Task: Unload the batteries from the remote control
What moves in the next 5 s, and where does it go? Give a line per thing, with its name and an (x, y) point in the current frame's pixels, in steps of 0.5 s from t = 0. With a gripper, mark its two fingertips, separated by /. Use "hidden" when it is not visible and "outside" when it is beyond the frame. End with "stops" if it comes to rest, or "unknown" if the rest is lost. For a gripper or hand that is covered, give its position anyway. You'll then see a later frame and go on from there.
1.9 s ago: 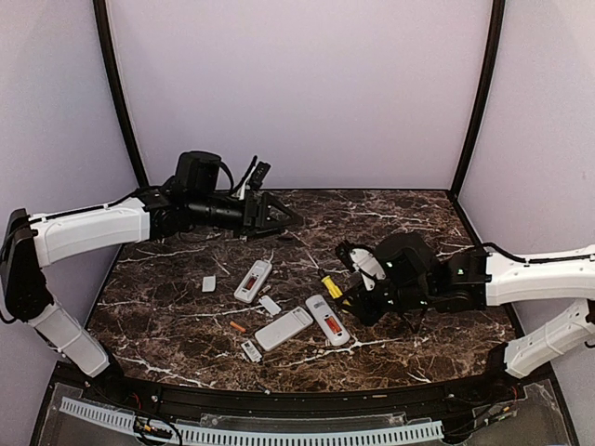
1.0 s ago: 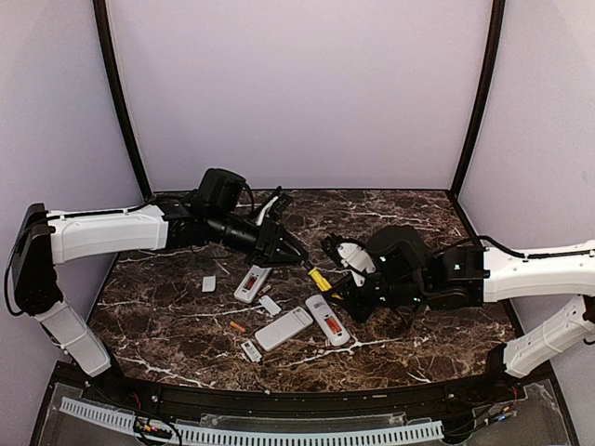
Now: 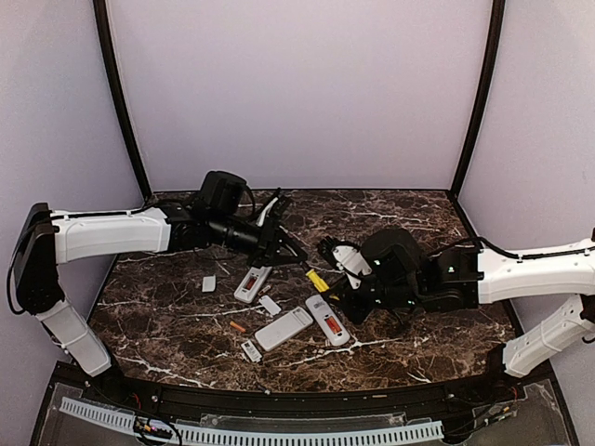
yellow-handled screwdriver: (312, 275) (299, 235) (292, 218) (284, 201) (292, 198) (305, 200) (317, 202) (347, 244) (365, 273) (368, 276) (370, 277)
robot's left gripper: (305, 259)/(305, 258) (285, 220)/(285, 219) (280, 206)/(280, 206) (259, 182)/(259, 182) (261, 187)/(261, 187) (263, 189)/(263, 189) (267, 212)/(270, 205) (288, 278)/(302, 269) (303, 302)/(319, 295) (306, 306)/(321, 300) (309, 305)/(325, 301)
robot's right gripper: (324, 295)/(328, 291) (317, 264)/(346, 254) (318, 227)/(336, 225) (306, 230)/(314, 229) (301, 210)/(303, 209) (301, 209)/(302, 208) (325, 203)/(328, 203) (370, 249)/(374, 249) (369, 272)/(374, 272) (375, 272)/(379, 272) (376, 273)/(381, 273)

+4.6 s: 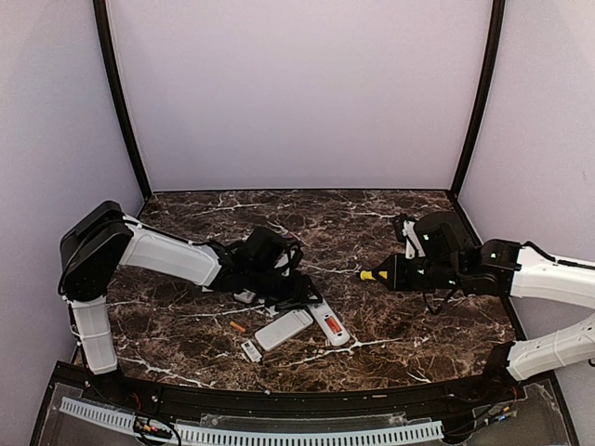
yellow-handled screwdriver: (368, 275) (372, 280) (364, 310) (355, 329) (357, 331) (368, 317) (374, 310) (376, 312) stops
red battery: (332, 325) (330, 326) (330, 326) (330, 326) (336, 323) (342, 319) stops
robot's left gripper: (305, 306)/(321, 301) (308, 299)/(326, 297) (321, 283)/(339, 283) (328, 293)/(344, 294) (330, 298)/(345, 301) (321, 300)/(338, 303) (306, 300)/(325, 301) (301, 308)/(317, 308) (299, 312)/(314, 311) stops
robot's right gripper: (375, 272)/(379, 272) (378, 276)/(382, 276) (372, 308)/(376, 308) (357, 330)/(361, 330) (358, 328)/(363, 328) (373, 314)/(378, 315) (382, 302)/(387, 302) (383, 311)/(387, 311) stops

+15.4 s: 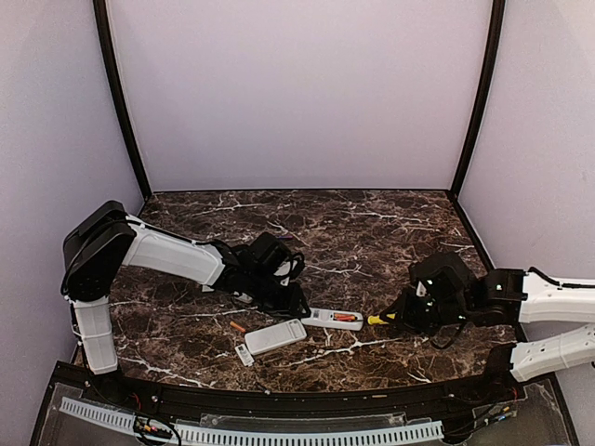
yellow-handled screwdriver: (376, 320) (366, 316) (366, 300) (368, 286) (374, 289) (372, 297) (366, 302) stops
red battery: (344, 317) (344, 313) (328, 294) (314, 278) hidden hidden hidden hidden hidden hidden hidden
robot's left gripper: (301, 315)/(310, 315) (301, 315)/(310, 315) (303, 314)/(312, 314) (303, 299)/(323, 302) (312, 306)/(337, 316) (308, 313)/(334, 325) (311, 315)/(330, 326) (311, 316)/(329, 327) (313, 317)/(329, 327) (316, 318)/(329, 327) (319, 316)/(331, 324)
robot's right gripper: (382, 315)/(387, 318) (371, 312)/(376, 314) (363, 303)/(367, 305) (377, 275)/(381, 277) (380, 285)/(384, 287) (378, 292)/(382, 294) (371, 297)/(375, 300) (375, 297)/(379, 300) (374, 299)/(378, 302) stops

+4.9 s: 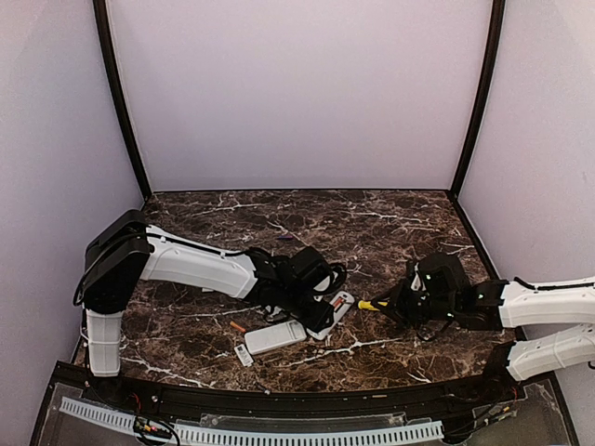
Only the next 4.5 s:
yellow-handled screwdriver: (368, 305) (367, 306) (369, 305) (374, 298) (381, 301) (379, 298) (377, 301) (375, 301) stops
robot's left gripper: (318, 317)/(331, 325) (320, 315)/(332, 322) (321, 314)/(333, 322) (315, 314)/(330, 325) (306, 311)/(329, 327) (312, 318)/(322, 329) (311, 319)/(319, 330) (312, 319)/(319, 329) stops
robot's right gripper: (374, 301)/(377, 305) (373, 303)/(375, 307) (374, 302)/(376, 306) (379, 298)/(382, 301) (388, 297)/(392, 299) (385, 294)/(389, 295) (383, 297)/(387, 298) (379, 297)/(383, 297) stops

